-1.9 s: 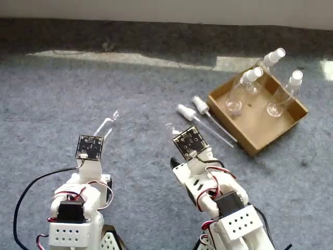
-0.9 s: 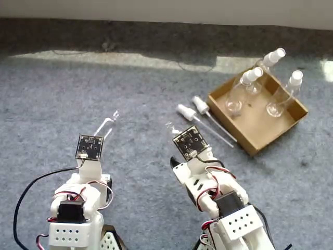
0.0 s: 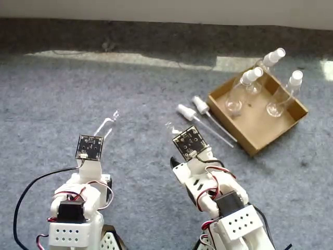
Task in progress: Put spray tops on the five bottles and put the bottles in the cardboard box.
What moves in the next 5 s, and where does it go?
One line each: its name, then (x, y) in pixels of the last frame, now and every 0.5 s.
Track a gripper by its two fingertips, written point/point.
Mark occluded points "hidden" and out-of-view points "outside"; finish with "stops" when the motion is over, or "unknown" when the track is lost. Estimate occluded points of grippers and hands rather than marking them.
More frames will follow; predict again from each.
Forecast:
clear plastic bottle: (184, 149) (191, 149) (196, 150) (196, 162) (200, 168) (204, 163) (205, 160) (205, 164) (207, 166) stops
right gripper: (172, 157)/(194, 144) (181, 158)/(203, 146) (188, 159)/(210, 149) (190, 175)/(212, 164) (194, 185)/(215, 174) (199, 180)/(220, 170) (199, 178)/(220, 168) (198, 180)/(220, 170) (199, 181)/(220, 169) (197, 174)/(217, 161) (195, 170)/(215, 157)

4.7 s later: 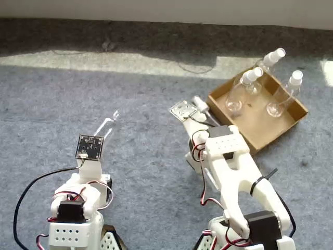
clear plastic bottle: (208, 167) (208, 167) (208, 161) (207, 153) (202, 142) (199, 140) (205, 136) (227, 132) (237, 133) stops
left gripper: (96, 181)/(102, 180) (96, 181)/(102, 180) (96, 181)/(102, 180) (96, 181)/(102, 180) (96, 181)/(102, 180) (96, 181)/(102, 180) (96, 181)/(102, 180) (103, 175)/(109, 174) (117, 160)/(123, 159) (124, 146)/(129, 145) (151, 139)/(158, 140)
right gripper: (196, 171)/(215, 158) (195, 170)/(214, 157) (195, 164)/(216, 152) (194, 154)/(216, 144) (183, 141)/(209, 130) (182, 143)/(208, 132) (190, 132)/(216, 126) (213, 126)/(240, 123) (224, 125)/(251, 124) stops

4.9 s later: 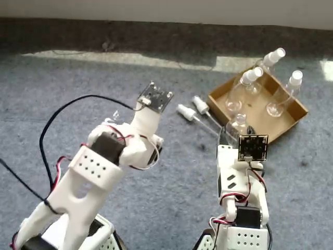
clear plastic bottle: (236, 134) (234, 134) (233, 133) (232, 133) (232, 133) (232, 133) (232, 133) (232, 133) (232, 133) (222, 133) (206, 135)
white spray top with tube: (200, 122) (200, 122) (200, 122) (200, 122) (200, 122) (197, 124) (191, 131) (185, 139) (176, 147) (162, 148) (145, 134)
left gripper: (149, 142)/(156, 143) (157, 129)/(170, 127) (165, 116)/(184, 110) (166, 118)/(193, 104) (164, 123)/(195, 104) (161, 127)/(192, 109) (160, 130)/(184, 117) (159, 133)/(175, 125) (159, 133)/(169, 128) (157, 132)/(168, 132) (142, 111)/(153, 112)
right gripper: (223, 127)/(249, 126) (221, 127)/(247, 125) (219, 127)/(245, 125) (218, 127)/(245, 125) (218, 127)/(245, 124) (218, 127)/(245, 124) (218, 127)/(245, 124) (218, 127)/(245, 124) (218, 127)/(245, 124) (208, 128)/(234, 123) (189, 129)/(216, 122)

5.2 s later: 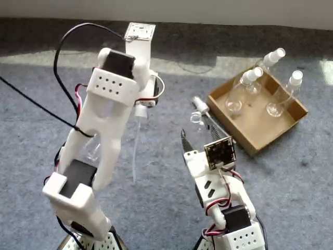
clear plastic bottle: (199, 135) (188, 139) (178, 142) (173, 143) stops
white spray top with tube: (138, 128) (136, 108) (134, 89) (139, 62) (152, 70) (156, 72) (155, 73) (155, 74) (159, 87) (167, 113) (170, 128)
left gripper: (135, 103)/(147, 104) (128, 83)/(143, 83) (121, 64)/(138, 63) (123, 36)/(143, 35) (137, 44)/(157, 43) (140, 46)/(162, 46) (140, 48)/(161, 48) (140, 49)/(161, 50) (146, 62)/(165, 64) (159, 90)/(175, 94) (160, 106)/(176, 112)
right gripper: (182, 129)/(209, 122) (171, 134)/(196, 123) (161, 138)/(183, 124) (157, 140)/(178, 124) stops

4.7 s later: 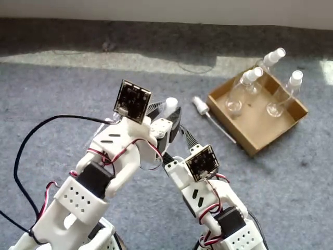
white spray top with tube: (171, 124) (169, 130) (168, 130) (167, 129) (167, 131) (168, 132) (168, 129) (168, 128) (170, 127) (171, 123) (171, 123)
left gripper: (164, 102)/(181, 107) (157, 110)/(173, 115) (155, 111)/(171, 115) (154, 111)/(170, 114) (153, 115)/(173, 119) (153, 118)/(178, 126) (153, 117)/(186, 131) (143, 127)/(170, 139) (129, 137)/(147, 145) (118, 141)/(125, 143) (131, 146)/(138, 147)

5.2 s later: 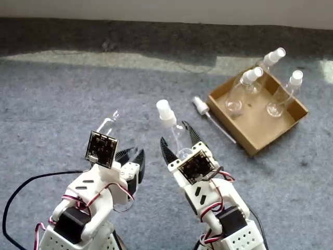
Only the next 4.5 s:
left gripper: (136, 147)/(143, 149) (135, 154)/(142, 155) (135, 156)/(142, 158) stops

